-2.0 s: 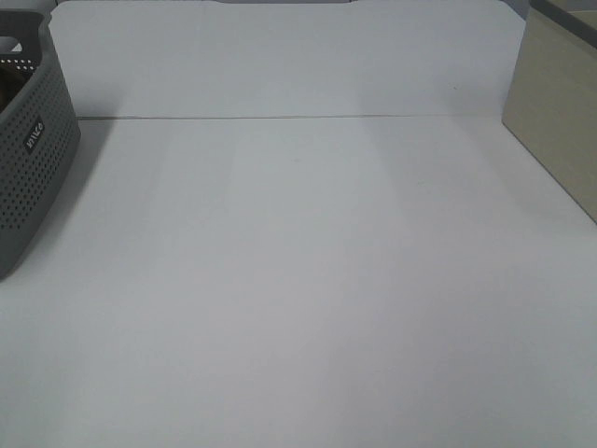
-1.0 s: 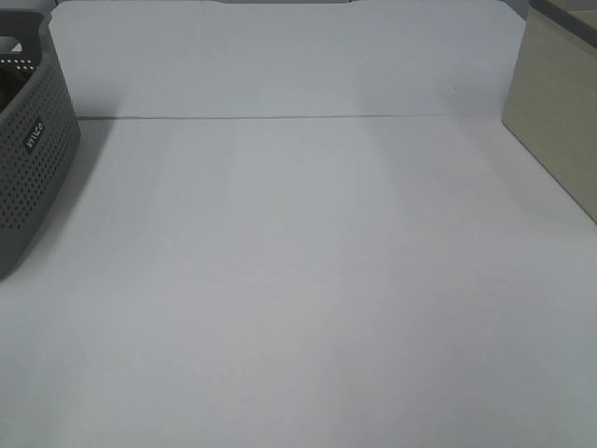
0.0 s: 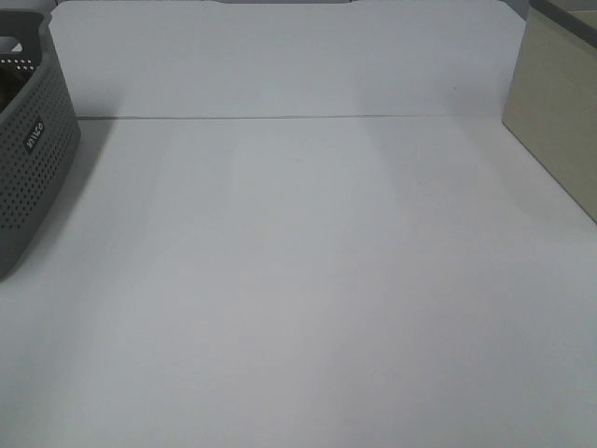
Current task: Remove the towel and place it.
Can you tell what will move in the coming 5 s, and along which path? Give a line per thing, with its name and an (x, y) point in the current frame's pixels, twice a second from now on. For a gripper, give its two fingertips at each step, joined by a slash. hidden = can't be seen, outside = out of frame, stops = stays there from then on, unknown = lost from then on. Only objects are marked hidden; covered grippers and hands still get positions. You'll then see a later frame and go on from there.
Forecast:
brown towel: (7, 88) (7, 88) (7, 88) (7, 88) (7, 88) (7, 88) (7, 88) (7, 88) (7, 82) (20, 69) (82, 64)

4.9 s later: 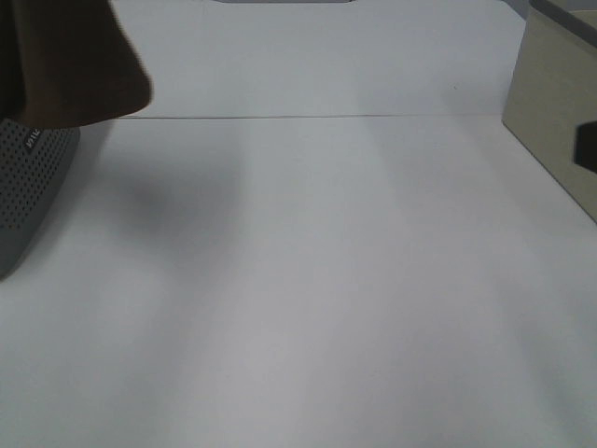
brown towel: (65, 63) (124, 66) (145, 72) (151, 73) (157, 73) (168, 73) (184, 83) (201, 100) (359, 89) (313, 78) (286, 77)
right gripper: (575, 145)/(595, 103) (427, 70)/(470, 23) (335, 63)/(351, 22) (271, 101)/(293, 52) (242, 99)/(255, 70) (250, 89)/(253, 78) outside outside outside outside outside

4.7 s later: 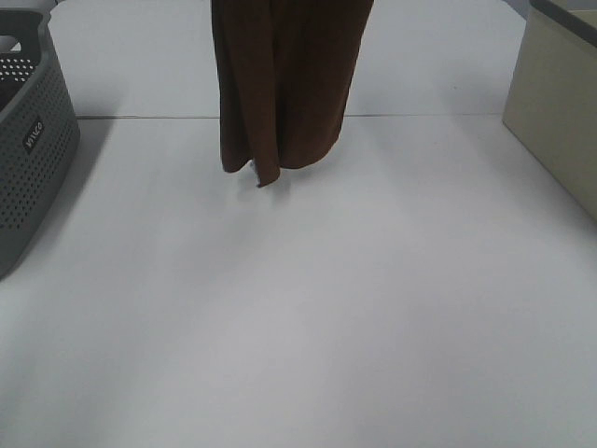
brown towel: (285, 77) (287, 76) (289, 75) (292, 73) (296, 69) (300, 66) (303, 74) (312, 79) (298, 80) (283, 108) (300, 152)
left gripper: outside outside outside outside outside outside outside outside outside (45, 77)/(56, 65) (45, 166)/(58, 155)
right gripper: outside outside outside outside outside outside outside outside outside (481, 30)/(491, 34) (496, 60)/(507, 67)

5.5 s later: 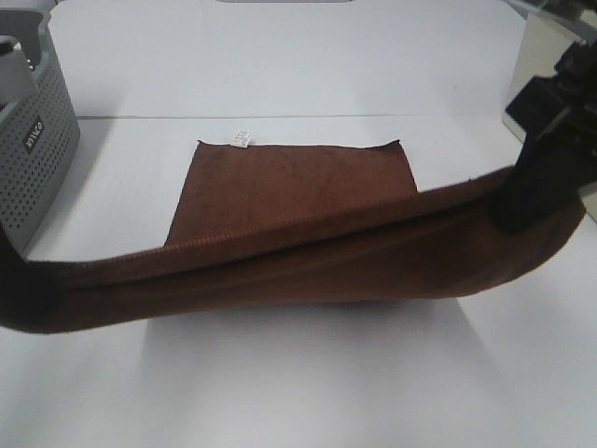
brown towel: (303, 238) (294, 297) (296, 307) (298, 313) (299, 319) stops
left gripper: (39, 313)/(52, 301) (71, 439)/(84, 434) outside outside outside outside outside outside outside outside (94, 166)/(176, 181)
right gripper: (496, 222)/(509, 231) (511, 325)/(524, 332) outside outside outside outside outside outside (437, 414)/(509, 394) (462, 282)/(533, 273) (486, 134)/(559, 136)

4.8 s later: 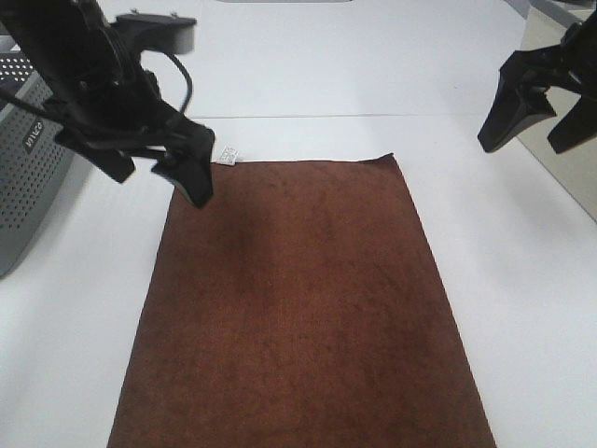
brown towel: (299, 319) (299, 319) (299, 319) (299, 319) (299, 319) (299, 319) (299, 319) (299, 319) (299, 319) (298, 318) (289, 307)
left gripper: (123, 180)/(202, 205) (59, 147)/(144, 149) (112, 161)/(184, 158) (144, 161)/(206, 157) (155, 167)/(215, 163) (161, 174)/(219, 169) (164, 177)/(221, 172) (172, 178)/(227, 173) (200, 183)/(240, 178) (218, 183)/(226, 182) (222, 149)/(230, 146)
right gripper: (486, 150)/(556, 151) (483, 113)/(558, 117) (434, 121)/(492, 126) (409, 152)/(465, 158) (382, 145)/(437, 153) (366, 161)/(420, 167) (367, 172)/(420, 174) (366, 173)/(414, 172) (361, 177)/(390, 174) (376, 175)/(382, 174) (367, 149)/(374, 151)

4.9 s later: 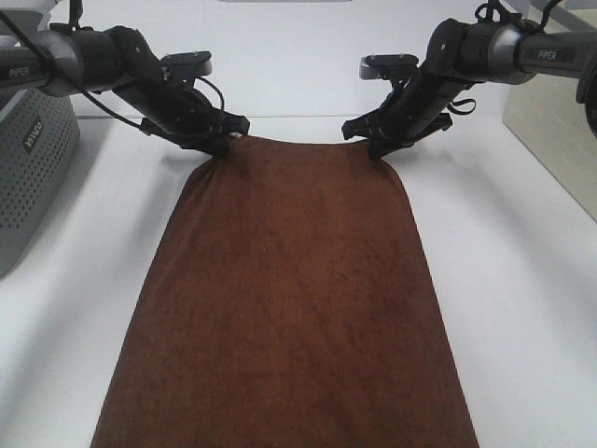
brown towel: (289, 309) (284, 292) (283, 283) (283, 285) (283, 289) (283, 294) stops
left gripper: (220, 156)/(228, 152) (237, 107)/(244, 103) (244, 90)/(252, 86) (244, 101)/(252, 97) (244, 114)/(252, 111) (243, 124)/(250, 119) (242, 130)/(249, 126) (242, 138)/(248, 135) (239, 102)/(246, 98) (220, 70)/(228, 70) outside
right gripper: (370, 156)/(377, 158) (349, 105)/(355, 109) (341, 82)/(348, 87) (340, 93)/(347, 98) (339, 102)/(346, 106) (340, 106)/(346, 110) (347, 109)/(353, 113) (352, 118)/(358, 122) (356, 75)/(373, 86) (370, 34)/(406, 39) outside

